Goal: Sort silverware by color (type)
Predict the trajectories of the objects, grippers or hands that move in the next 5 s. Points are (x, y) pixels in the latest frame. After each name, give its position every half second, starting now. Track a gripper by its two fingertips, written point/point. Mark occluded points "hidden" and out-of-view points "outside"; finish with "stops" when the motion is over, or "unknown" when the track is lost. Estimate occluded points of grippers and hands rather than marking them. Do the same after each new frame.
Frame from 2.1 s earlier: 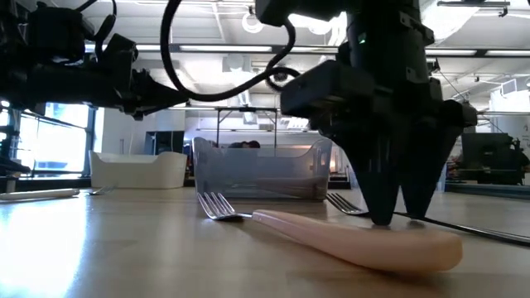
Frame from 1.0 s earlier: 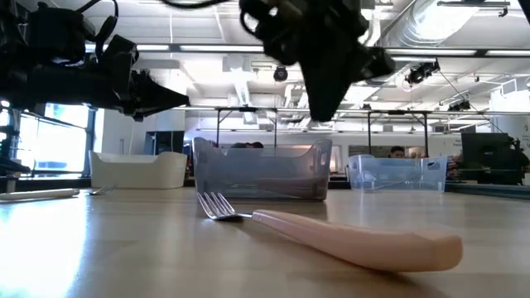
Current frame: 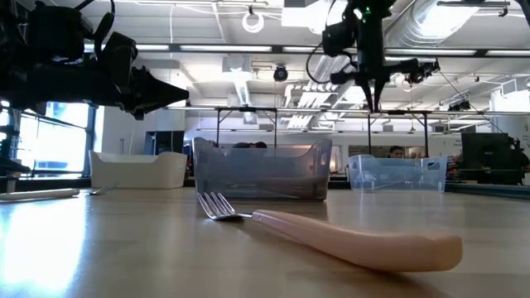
silver metal fork: (373, 113) (380, 139) (388, 162) (396, 173) (398, 182) stops
robot's left gripper: (190, 95)/(190, 95) (190, 91)/(190, 91) (190, 93)/(190, 93) (189, 96)/(189, 96) (189, 97)/(189, 97) (190, 88)/(190, 88) (191, 89)/(191, 89) (191, 98)/(191, 98) (191, 101)/(191, 101) (190, 115)/(190, 115) (196, 117)/(196, 117)
robot's right gripper: (375, 112)/(375, 112) (385, 144)/(385, 144) (387, 161)/(387, 161) (402, 170)/(403, 170) (397, 171)/(404, 173) (353, 120)/(358, 121) (325, 120)/(325, 121) (481, 68)/(481, 69) outside outside outside

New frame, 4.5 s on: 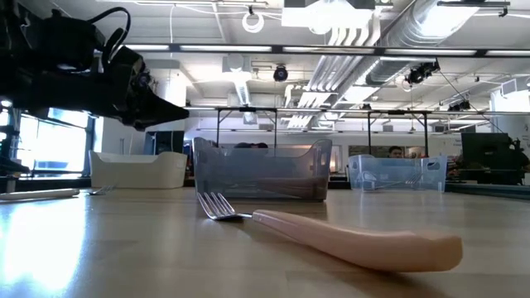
pink-handled fork: hidden hidden hidden hidden (439, 94) (300, 116) (293, 136) (288, 154) (284, 169) (280, 178) (278, 179)
robot's left gripper: (190, 115)/(190, 115) (196, 117)/(196, 117) (196, 117)/(196, 117) (196, 115)/(196, 115) (191, 101)/(191, 101) (191, 103)/(191, 103) (190, 104)/(190, 104) (190, 104)/(190, 104) (190, 104)/(190, 104) (190, 105)/(190, 105) (191, 115)/(191, 115)
robot's right gripper: outside outside outside outside (423, 101)/(423, 103) (287, 116)/(289, 117) (274, 136)/(276, 137) (277, 151)/(279, 152) (277, 169)/(280, 170) (269, 150)/(275, 155) (255, 138)/(255, 138)

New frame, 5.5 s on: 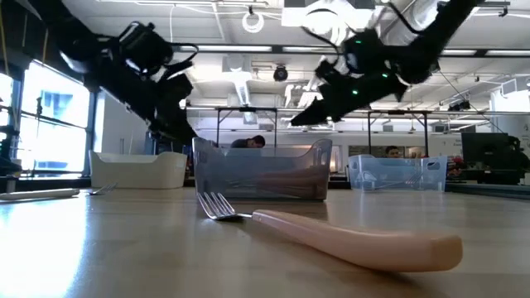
white-handled fork: (54, 193) (54, 193) (54, 193) (54, 193) (53, 193) (52, 193) (56, 191) (79, 184) (120, 177) (145, 182) (150, 186)
robot's left gripper: (204, 147)/(204, 147) (145, 142)/(145, 142) (85, 152)/(92, 150) (69, 170)/(80, 172) (50, 187)/(62, 189) (59, 192)/(72, 191) (55, 200)/(63, 201) (91, 179)/(91, 179) (133, 131)/(133, 131) (137, 129)/(137, 129) (169, 120)/(169, 120)
robot's right gripper: (290, 123)/(290, 123) (325, 104)/(325, 104) (326, 106)/(326, 106) (326, 108)/(326, 108) stops

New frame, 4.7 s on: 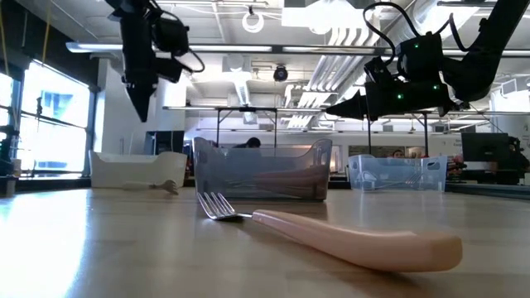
white-handled fork: (150, 186) (150, 186) (150, 186) (150, 186) (150, 186) (150, 186) (150, 186) (151, 181) (143, 152) (136, 132) hidden
robot's left gripper: (145, 122)/(145, 122) (168, 129)/(167, 128) (151, 164)/(145, 165) (153, 173)/(147, 175) (155, 182)/(148, 184) (160, 184)/(154, 186) (160, 185)/(154, 188) (151, 189)/(150, 189) (151, 144)/(151, 144) (151, 139)/(151, 139) (152, 158)/(152, 158)

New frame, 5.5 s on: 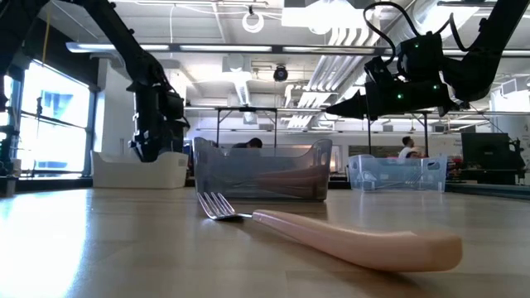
pink-handled fork: (341, 236) (341, 236) (341, 236) (341, 236) (341, 236) (341, 236) (341, 236) (343, 236) (332, 202) (302, 116) (277, 129)
robot's left gripper: (151, 174)/(151, 174) (150, 163)/(154, 163) (189, 122)/(191, 121) (186, 118)/(186, 118) (194, 91)/(194, 91) (187, 87)/(187, 87) (189, 84)/(189, 84) (186, 85)/(186, 85) (184, 74)/(184, 74) stops
robot's right gripper: (326, 111)/(326, 111) (326, 110)/(326, 110) (313, 106)/(313, 106) (310, 123)/(310, 123) (320, 130)/(320, 130) (345, 112)/(345, 112) (306, 114)/(312, 119) (243, 189)/(278, 193) (264, 228)/(275, 227) (259, 115)/(259, 116) (250, 130)/(251, 130)

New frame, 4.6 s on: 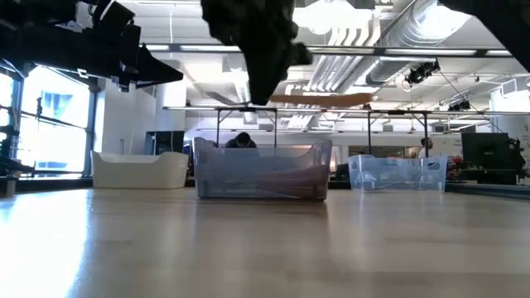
pink-handled fork: (296, 99) (272, 137) (275, 164) (275, 170) (275, 175) stops
robot's left gripper: (184, 75)/(184, 75) (183, 76)/(183, 76) (183, 77)/(183, 77) (183, 77)/(183, 77) (182, 88)/(182, 88) (121, 69)/(121, 69) outside outside outside outside outside
robot's right gripper: (261, 107)/(262, 107) (249, 136)/(250, 136) (250, 158)/(251, 159) (242, 136)/(250, 140) (229, 117)/(229, 117) (265, 70)/(265, 70) (290, 60)/(290, 60) stops

